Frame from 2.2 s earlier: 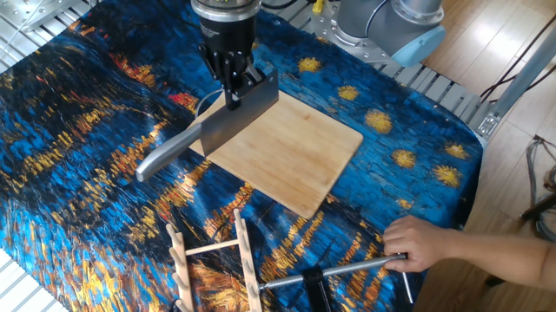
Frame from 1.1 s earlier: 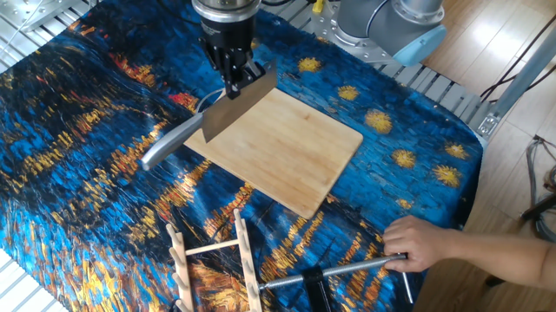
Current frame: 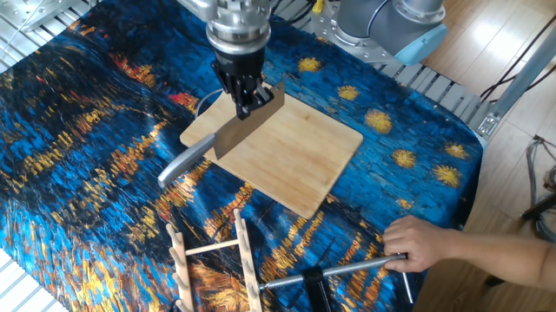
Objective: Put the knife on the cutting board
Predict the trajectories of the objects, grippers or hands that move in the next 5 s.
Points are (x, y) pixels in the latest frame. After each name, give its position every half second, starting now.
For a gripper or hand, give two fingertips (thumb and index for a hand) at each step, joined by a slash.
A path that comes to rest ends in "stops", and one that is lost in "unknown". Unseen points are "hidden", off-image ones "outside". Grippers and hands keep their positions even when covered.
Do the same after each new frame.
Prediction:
steel cleaver knife: (229, 130) (230, 139) (229, 143) (229, 145) (228, 147) (227, 150) (223, 153) (224, 156) (224, 162) (217, 177) (217, 175)
gripper: (245, 115)/(244, 114) (246, 125)/(246, 124) (245, 130)/(245, 130) (245, 132)/(245, 132) (245, 136)/(245, 135) (243, 138)/(243, 138) (240, 139)/(240, 139) (243, 145)/(239, 142) (247, 152)/(239, 145) (249, 154)/(241, 147) (245, 148)/(237, 143)

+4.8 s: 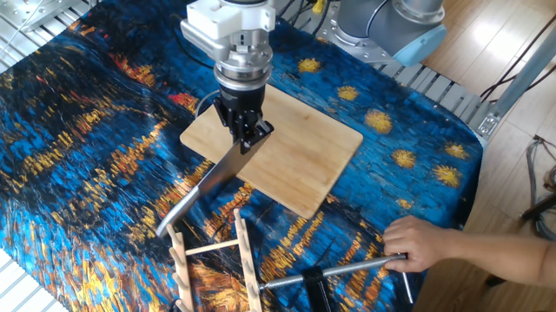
human hand: (385, 265)/(387, 252) (385, 265)/(387, 252) (385, 265)/(387, 252) (385, 265)/(387, 252) (385, 265)/(387, 252) (385, 265)/(386, 252) (385, 265)/(385, 253) (385, 265)/(385, 253) (383, 267)/(386, 255) (387, 281)/(386, 267) (387, 283)/(387, 269)
gripper: (247, 151)/(238, 145) (242, 146)/(237, 142) (241, 149)/(236, 145) (244, 154)/(234, 147) (246, 155)/(235, 148) (244, 154)/(231, 146) (232, 149)/(219, 140) (223, 146)/(210, 137) (223, 147)/(210, 138) (228, 139)/(215, 130) (230, 116)/(218, 107)

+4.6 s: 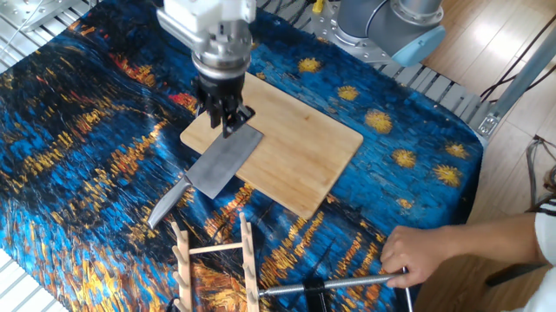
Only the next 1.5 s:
gripper: (229, 135)/(217, 125) (230, 114)/(219, 104) (228, 117)/(220, 109) (223, 117)/(218, 111)

